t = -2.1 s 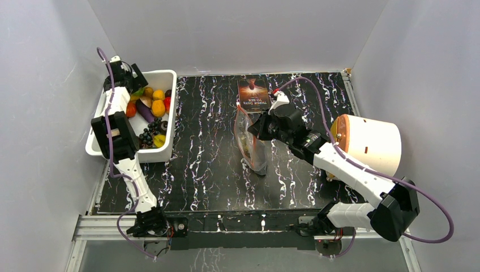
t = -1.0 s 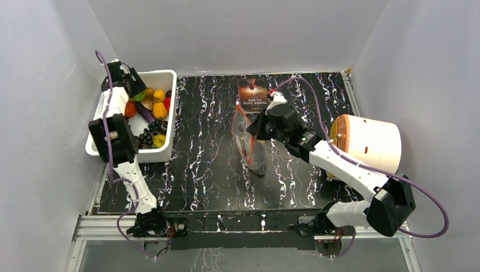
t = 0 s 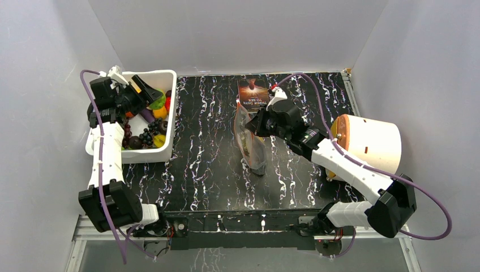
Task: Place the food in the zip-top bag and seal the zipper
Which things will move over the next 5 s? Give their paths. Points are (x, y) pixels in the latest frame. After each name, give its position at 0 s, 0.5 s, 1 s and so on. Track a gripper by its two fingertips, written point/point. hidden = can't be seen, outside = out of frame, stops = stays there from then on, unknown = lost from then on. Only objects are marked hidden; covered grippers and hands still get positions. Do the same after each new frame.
bumpy green fruit: (157, 100) (189, 104) (206, 109) (226, 116) (226, 122) (221, 125) (222, 123) (225, 119) (229, 115) (226, 126) (223, 134)
clear zip-top bag with orange zipper: (251, 141) (245, 138) (231, 135) (233, 137) (233, 138) (237, 140) (235, 140) stops
robot's left gripper: (152, 101)/(162, 94) (186, 105)/(195, 102) (203, 110)/(209, 107) (225, 117)/(229, 115) (227, 125)/(232, 121) (218, 125)/(227, 122) (219, 124)/(229, 121) (223, 120)/(231, 116) (228, 120)/(234, 116) (223, 129)/(232, 125) (219, 132)/(230, 129)
robot's right gripper: (247, 125)/(247, 125) (242, 122)/(242, 122) (234, 119)/(234, 119) stops

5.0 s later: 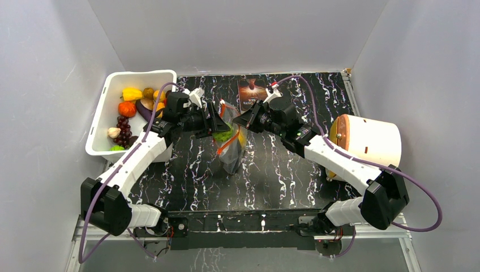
bumpy green fruit: (223, 134) (224, 136) (225, 136) (226, 138) (227, 142) (231, 146) (236, 151) (247, 157) (253, 164) (259, 160) (265, 159)
clear zip-top bag with orange zipper: (232, 138) (232, 138) (231, 137) (231, 138) (232, 138) (231, 136) (233, 135) (242, 138) (250, 143) (256, 140) (260, 139)
robot's left gripper: (219, 133)/(230, 129) (218, 132)/(232, 128) (206, 126)/(218, 125) (212, 131)/(220, 130) (221, 133)/(225, 132) (223, 129)/(223, 129) (225, 121)/(225, 121) (228, 123)/(229, 123) (222, 128)/(235, 127) (203, 121)/(223, 119) (179, 114)/(199, 109)
robot's right gripper: (234, 120)/(234, 120) (234, 120)/(234, 120) (235, 120)/(235, 120) (235, 120)/(235, 120) (234, 120)/(234, 120) (237, 121)/(237, 121) (243, 121)/(243, 121) (257, 113)/(257, 113) (262, 122)/(262, 122) (271, 113)/(271, 113) (260, 125)/(260, 125)

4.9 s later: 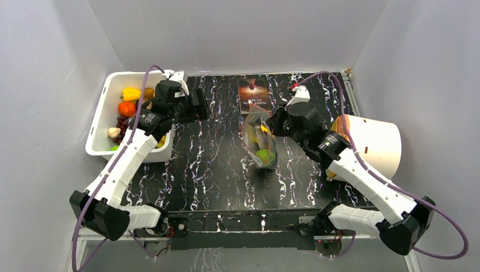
bumpy green fruit: (265, 157) (264, 162) (261, 163) (259, 164) stops
clear zip-top bag with orange zipper: (260, 137) (256, 143) (253, 145) stops
robot's left gripper: (190, 114)/(211, 111) (154, 113)/(171, 104) (130, 119)/(143, 110) (114, 133)/(127, 122) (111, 136)/(122, 125) (118, 141)/(129, 131) (128, 133)/(129, 132) (123, 130)/(130, 124) (109, 139)/(121, 128) (116, 134)/(117, 133) (122, 122)/(122, 122)
robot's right gripper: (267, 121)/(267, 121) (253, 126)/(253, 126) stops

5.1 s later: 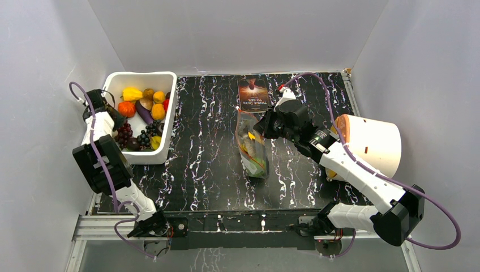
robot's left gripper: (121, 123)/(121, 123) (111, 126)/(117, 120) (110, 128)/(116, 124) (119, 124)/(119, 124) (123, 111)/(123, 111) (112, 122)/(123, 114) (111, 130)/(125, 122) (109, 130)/(123, 122) (114, 127)/(120, 123) (133, 117)/(146, 110) (137, 105)/(147, 98)

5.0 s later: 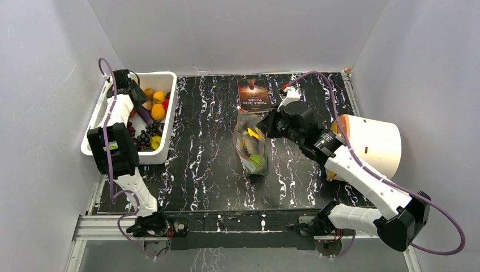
bumpy green fruit: (256, 163) (256, 163) (256, 162) (256, 162) (258, 162) (259, 157) (257, 158) (254, 159) (251, 159) (244, 153) (247, 155)
yellow-orange fruit: (157, 111) (157, 111) (158, 112) (158, 111) (151, 102) (175, 104) (186, 101) (210, 104) (225, 110) (232, 120) (237, 132)
clear zip-top bag with orange zipper: (251, 142) (251, 142) (251, 141) (252, 141) (252, 141) (252, 138) (251, 138) (246, 139) (243, 139) (239, 134) (240, 135)
robot's left gripper: (133, 108)/(143, 101) (147, 108)/(157, 102) (153, 113)/(163, 108) (154, 112)/(161, 109) (147, 102)/(154, 98) (170, 106)/(177, 103) (186, 103)/(191, 101) (209, 108)/(213, 107) (224, 118)/(228, 115) (227, 125)/(232, 123) (226, 126)/(235, 122)
robot's right gripper: (258, 124)/(258, 124) (258, 125)/(258, 125) (258, 124)/(258, 124) (259, 124)/(259, 124) (260, 120)/(260, 120) (255, 120)/(255, 120) (250, 120)/(250, 120) (245, 120)/(245, 120) (244, 117)/(244, 117) (244, 112)/(244, 112) (245, 113)/(245, 113)

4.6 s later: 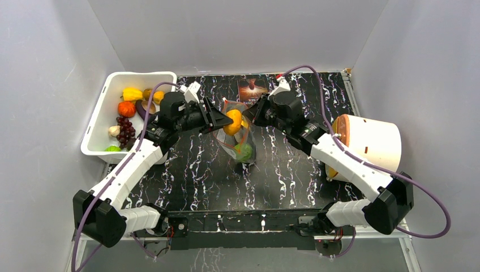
bumpy green fruit: (244, 153) (248, 156) (253, 159) (256, 159) (260, 158) (262, 155) (263, 155) (262, 158) stops
yellow-orange fruit: (233, 122) (238, 135) (242, 145) (245, 145) (249, 144) (253, 141) (255, 140) (253, 143) stops
clear zip-top bag with orange zipper: (237, 133) (242, 136) (245, 137) (248, 137) (252, 136) (259, 133) (261, 132) (258, 136) stops
robot's left gripper: (228, 125)/(232, 122) (226, 127)/(235, 123) (223, 124)/(234, 121) (201, 109)/(216, 107) (214, 124)/(227, 125) (210, 130)/(224, 131) (204, 131)/(219, 133) (195, 125)/(212, 126) (165, 115)/(181, 111) (139, 108)/(151, 100) (142, 111)/(148, 104)
robot's right gripper: (244, 112)/(244, 112) (245, 113)/(245, 113) (253, 118)/(253, 118) (258, 120)/(258, 120) (251, 120)/(251, 120) (273, 107)/(273, 107) (274, 107)/(274, 107) (266, 108)/(266, 108) (263, 118)/(263, 118) stops

